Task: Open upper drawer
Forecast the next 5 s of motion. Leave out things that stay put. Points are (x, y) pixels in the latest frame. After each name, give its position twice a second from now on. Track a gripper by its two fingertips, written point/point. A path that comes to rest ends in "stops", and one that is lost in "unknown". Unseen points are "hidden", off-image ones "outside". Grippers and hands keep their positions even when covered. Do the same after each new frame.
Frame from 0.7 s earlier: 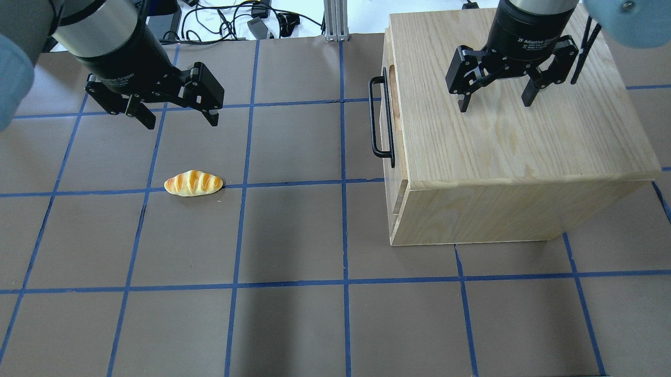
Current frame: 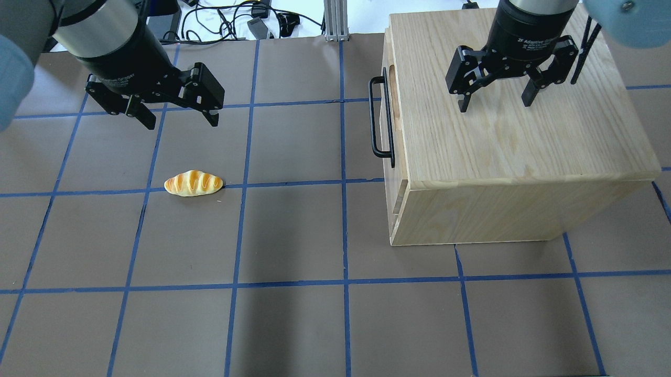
wooden upper drawer with black handle: (459, 116) (459, 116) (459, 116) (459, 116) (459, 116) (459, 116) (459, 116) (451, 116) (417, 117) (376, 116) (351, 118)
left gripper: (151, 128)/(215, 125) (154, 130)/(217, 127) (157, 133)/(220, 129) (207, 130)/(266, 125) (265, 127)/(321, 120) (317, 124)/(368, 112) (334, 130)/(382, 118) (328, 136)/(375, 124) (294, 140)/(339, 128) (255, 137)/(301, 125) (226, 138)/(273, 126)

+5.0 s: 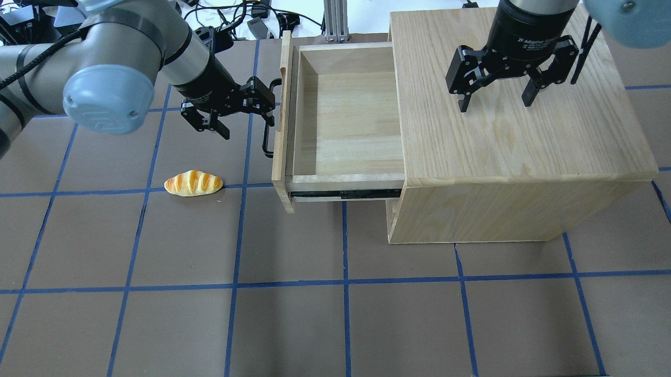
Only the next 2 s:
wooden upper drawer with black handle: (351, 118) (340, 119) (329, 119) stops
left gripper: (228, 138)/(274, 126) (199, 133)/(247, 122) (171, 128)/(224, 118) (159, 120)/(216, 115) (152, 116)/(213, 114)

